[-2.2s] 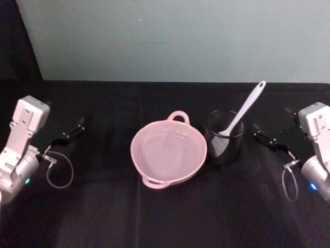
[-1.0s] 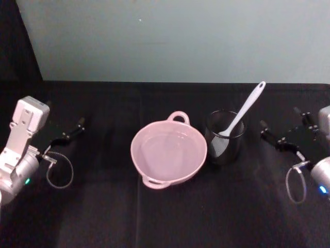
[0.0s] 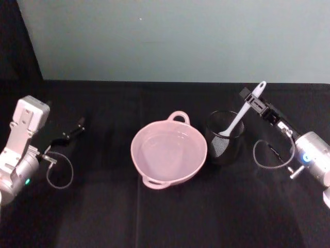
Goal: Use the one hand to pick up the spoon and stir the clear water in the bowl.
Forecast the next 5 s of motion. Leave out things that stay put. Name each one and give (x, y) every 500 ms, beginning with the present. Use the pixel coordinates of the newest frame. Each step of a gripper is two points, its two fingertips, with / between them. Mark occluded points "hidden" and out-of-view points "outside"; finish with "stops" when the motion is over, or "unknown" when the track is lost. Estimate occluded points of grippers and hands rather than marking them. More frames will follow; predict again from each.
white silicone spatula: (237, 120) (237, 120) (237, 114) (236, 102) (236, 91) (238, 82) (239, 81) (238, 81) (237, 81) (192, 100) (168, 127)
robot's right gripper: (242, 92)/(258, 99) (245, 87)/(257, 94) (247, 87)/(252, 90) (248, 81)/(251, 82) (243, 56)/(247, 55) (243, 44)/(247, 43) (243, 44)/(247, 43) (243, 44)/(247, 43) (241, 44)/(245, 43) (182, 58)/(186, 56) (163, 105)/(166, 102)

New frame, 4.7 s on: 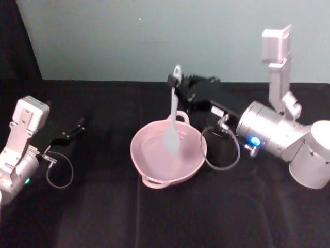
white silicone spatula: (174, 113) (164, 136) (174, 128) (183, 120) (180, 118) (160, 127) (163, 119) (167, 114) (161, 122) (153, 128) (159, 115)
robot's right gripper: (169, 82)/(173, 79) (158, 108)/(161, 105) (148, 92)/(151, 89) (175, 82)/(178, 80) (183, 93)/(187, 91) (156, 102)/(159, 99) (146, 90)/(150, 88) (177, 78)/(181, 76) (178, 92)/(182, 90) (144, 100)/(148, 97) (145, 84)/(148, 82)

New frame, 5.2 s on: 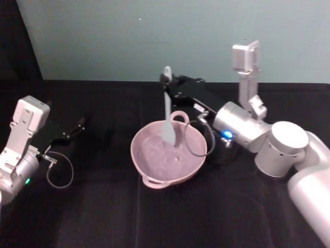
white silicone spatula: (168, 109) (189, 122) (168, 124) (147, 127) (170, 109) (188, 114) (167, 119) (150, 118) (173, 107) (185, 112) (170, 113)
robot's right gripper: (162, 78)/(165, 77) (186, 92)/(189, 90) (157, 108)/(161, 106) (135, 93)/(138, 91) (159, 73)/(162, 71) (184, 79)/(188, 77) (154, 98)/(158, 95) (135, 86)/(138, 84) (169, 71)/(172, 69) (179, 82)/(183, 80) (149, 98)/(152, 96)

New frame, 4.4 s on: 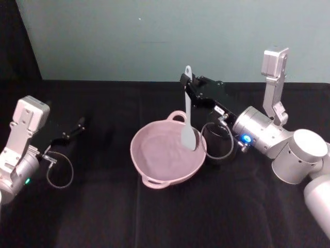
white silicone spatula: (188, 112) (173, 113) (158, 113) (151, 113) (174, 110) (171, 122) (147, 125) (154, 114) (166, 103) (204, 67) (228, 75)
robot's right gripper: (182, 78)/(186, 77) (157, 97)/(160, 94) (133, 93)/(136, 90) (138, 80)/(141, 78) (167, 74)/(170, 72) (167, 89)/(171, 87) (136, 93)/(139, 90) (146, 77)/(150, 75) (157, 73)/(161, 71) (203, 22)/(208, 20) (232, 36)/(236, 35)

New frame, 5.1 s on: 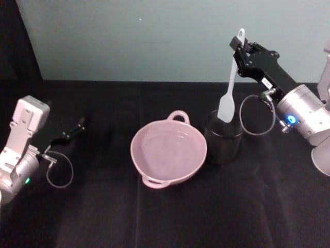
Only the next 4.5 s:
white silicone spatula: (232, 80) (230, 96) (228, 110) (228, 117) (229, 119) stops
robot's right gripper: (233, 42)/(237, 40) (229, 67)/(232, 67) (238, 74)/(241, 75) (234, 84)/(237, 84) (239, 89)/(248, 92) (248, 100)/(268, 103) (264, 125)/(290, 121) (251, 112)/(280, 102) (249, 114)/(277, 101) (249, 113)/(277, 101)

